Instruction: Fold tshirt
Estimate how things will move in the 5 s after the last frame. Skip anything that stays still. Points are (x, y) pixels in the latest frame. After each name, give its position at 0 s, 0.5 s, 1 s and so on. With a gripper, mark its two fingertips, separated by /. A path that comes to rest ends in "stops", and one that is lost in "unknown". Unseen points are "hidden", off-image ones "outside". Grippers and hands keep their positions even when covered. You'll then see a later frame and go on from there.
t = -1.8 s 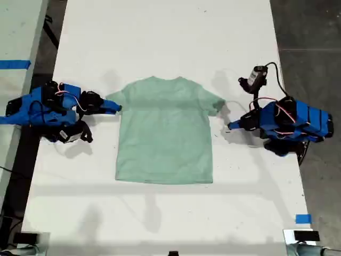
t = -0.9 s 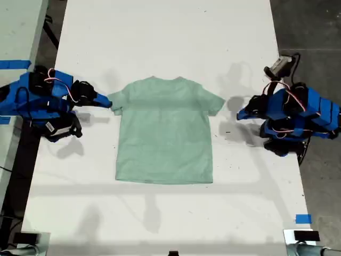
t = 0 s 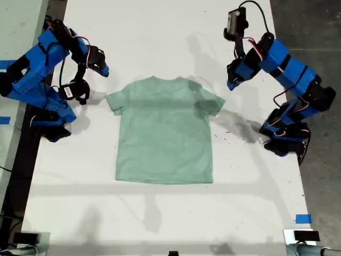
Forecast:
green t-shirt: (165, 130) (165, 130) (165, 130) (167, 128) (174, 125) (174, 125) (170, 127) stops
robot's left gripper: (105, 73)/(105, 73) (105, 83)/(105, 83) (104, 84)/(104, 84) (104, 84)/(104, 84) (104, 84)/(104, 84) (105, 84)/(105, 84) (105, 84)/(105, 84) (106, 84)/(106, 84) (109, 86)/(117, 87) (117, 83)/(132, 85) (117, 87)/(131, 89)
robot's right gripper: (232, 85)/(232, 85) (231, 83)/(223, 87) (224, 93)/(213, 99) (224, 100)/(214, 106) (222, 98)/(222, 98) (208, 85)/(208, 85) (187, 101)/(184, 103) (181, 100)/(173, 105) (191, 90)/(184, 94) (191, 90)/(185, 93) (196, 88)/(191, 91)

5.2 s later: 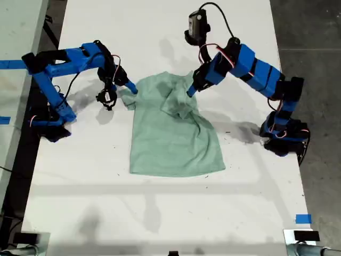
green t-shirt: (170, 127) (170, 127) (162, 124) (153, 118) (157, 121) stops
robot's left gripper: (116, 90)/(131, 92) (122, 93)/(127, 94) (117, 92)/(117, 92) (124, 78)/(124, 78) (149, 78)/(149, 78) (157, 83)/(171, 88) (153, 92)/(166, 96) (145, 122)/(158, 123) (137, 127)/(148, 126) stops
robot's right gripper: (197, 88)/(191, 91) (200, 88)/(195, 90) (203, 89)/(198, 92) (205, 90)/(200, 93) (205, 91)/(200, 93) (205, 91)/(200, 94) (210, 105)/(203, 110) (215, 125)/(204, 132) (215, 138)/(202, 146) (209, 144)/(206, 146) (202, 141)/(202, 141)

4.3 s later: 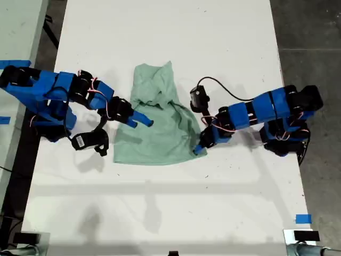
robot's left gripper: (137, 127)/(148, 126) (137, 127)/(148, 126) (138, 127)/(149, 126) (138, 127)/(142, 126) (128, 124)/(128, 124) stops
robot's right gripper: (210, 143)/(199, 151) (207, 144)/(206, 144) (190, 131)/(190, 131) (174, 121)/(174, 121) (178, 122)/(178, 122) (217, 143)/(206, 154) (221, 143)/(211, 152) (209, 151)/(200, 156) (207, 149)/(196, 155) (210, 148)/(209, 148) (201, 147)/(200, 147)

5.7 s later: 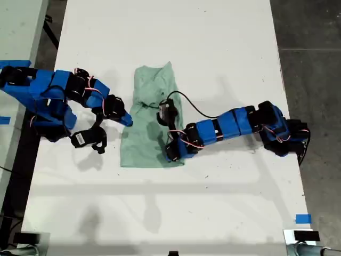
robot's left gripper: (129, 124)/(129, 124) (130, 124)/(130, 124) (119, 130)/(119, 130) (118, 151)/(125, 151) (113, 155)/(126, 156) (112, 159)/(125, 162) (119, 163)/(124, 164) (117, 160)/(117, 161) (115, 145)/(116, 145) (143, 150)/(144, 151) (150, 157)/(154, 159)
robot's right gripper: (169, 159)/(168, 159) (173, 133)/(163, 139) (202, 121)/(194, 125) (207, 117)/(200, 120) (207, 116)/(199, 120) (208, 117)/(200, 120) (209, 118)/(202, 121) (209, 119)/(202, 121) (211, 121)/(203, 124) (211, 124)/(204, 126) (209, 128)/(202, 130)

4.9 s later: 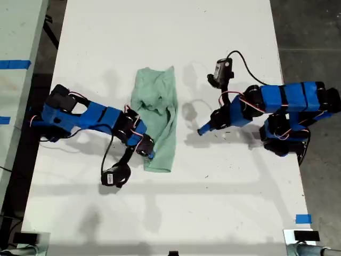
green t-shirt: (155, 118) (155, 118) (155, 118) (155, 118) (155, 118) (155, 118) (155, 118) (155, 119) (155, 132) (151, 136) (148, 133)
robot's left gripper: (147, 156)/(149, 157) (161, 161)/(172, 170) (137, 154)/(149, 155) (136, 148)/(150, 149) (132, 151)/(145, 153) (134, 144)/(148, 147) (140, 145)/(152, 148) (143, 149)/(144, 150) (146, 165)/(146, 165) (143, 174)/(143, 174) (145, 135)/(145, 135)
robot's right gripper: (209, 127)/(203, 130) (208, 129)/(201, 132) (202, 138)/(194, 142) (184, 150)/(168, 156) (182, 155)/(165, 161) (182, 152)/(167, 159) (177, 152)/(163, 158) (173, 154)/(165, 158) (172, 165)/(171, 166) (165, 156)/(165, 157) (156, 125)/(155, 125)

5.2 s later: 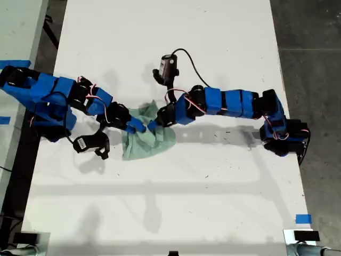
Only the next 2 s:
robot's left gripper: (136, 132)/(142, 130) (118, 97)/(123, 87) (114, 100)/(117, 95) (115, 110)/(115, 110) (115, 112)/(117, 109)
robot's right gripper: (154, 122)/(147, 125) (164, 97)/(154, 98) (180, 91)/(175, 92) (224, 106)/(224, 106) (233, 127)/(232, 127)

